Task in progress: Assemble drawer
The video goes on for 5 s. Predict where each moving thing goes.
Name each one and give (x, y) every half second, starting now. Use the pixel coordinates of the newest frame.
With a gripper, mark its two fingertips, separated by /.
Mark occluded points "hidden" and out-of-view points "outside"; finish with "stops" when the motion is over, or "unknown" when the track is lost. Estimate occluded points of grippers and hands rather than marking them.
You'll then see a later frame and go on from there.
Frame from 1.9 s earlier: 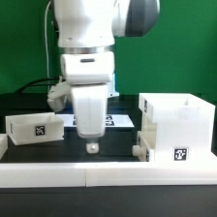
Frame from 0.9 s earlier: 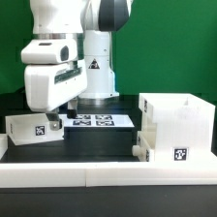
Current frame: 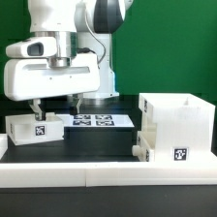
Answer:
white drawer with knob: (35, 129) (35, 129) (35, 129) (35, 129) (35, 129) (35, 129) (49, 126) (65, 123) (78, 124) (85, 125) (94, 124)
gripper: (43, 120)/(71, 115) (42, 120)/(71, 116) (38, 117)/(65, 114) (38, 128)/(64, 125) (39, 131)/(65, 127) (50, 129)/(56, 129) (56, 128)/(58, 127) (81, 123)/(82, 122) (90, 122)/(91, 122) (90, 122)/(90, 122) (89, 121)/(89, 121)

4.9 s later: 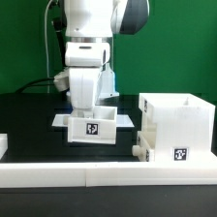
white drawer with knob: (93, 124) (98, 125) (104, 125) (111, 127) (120, 129) (122, 129) (126, 129) (127, 130) stops
gripper: (89, 121)/(89, 121) (92, 123)/(92, 122) (97, 122)/(97, 121) (103, 126)/(103, 125) (110, 127)/(110, 127) (111, 128)/(111, 127) (114, 127)/(114, 127) (115, 127)/(115, 127) (116, 127)/(116, 127) (115, 127)/(115, 127) (114, 128)/(114, 127)

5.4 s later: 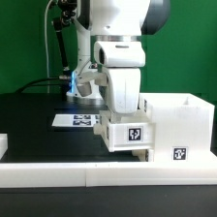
white drawer with knob: (129, 130) (131, 130) (132, 130) (131, 131) (131, 131) (131, 131) (131, 131) (131, 131) (131, 131) (131, 131) (135, 130)
gripper: (114, 128)/(114, 127) (118, 127)/(118, 127) (120, 127)/(120, 127) (118, 127)/(117, 127) (119, 130)/(116, 121) (115, 114)/(111, 105) (95, 118)/(91, 107) (84, 120)/(81, 109) (75, 131)/(74, 118) (95, 134)/(95, 120) (96, 134)/(97, 120)

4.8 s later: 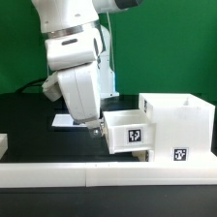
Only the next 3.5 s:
white drawer with knob: (131, 131) (141, 129) (147, 128) (148, 129) (149, 129) (155, 129) (166, 129) (171, 129)
gripper: (97, 134)/(97, 120) (109, 134)/(108, 120) (120, 134)/(116, 120) (120, 136)/(117, 121) (124, 134)/(116, 121) (127, 134)/(118, 121) (143, 137)/(135, 124) (127, 136)/(120, 122)

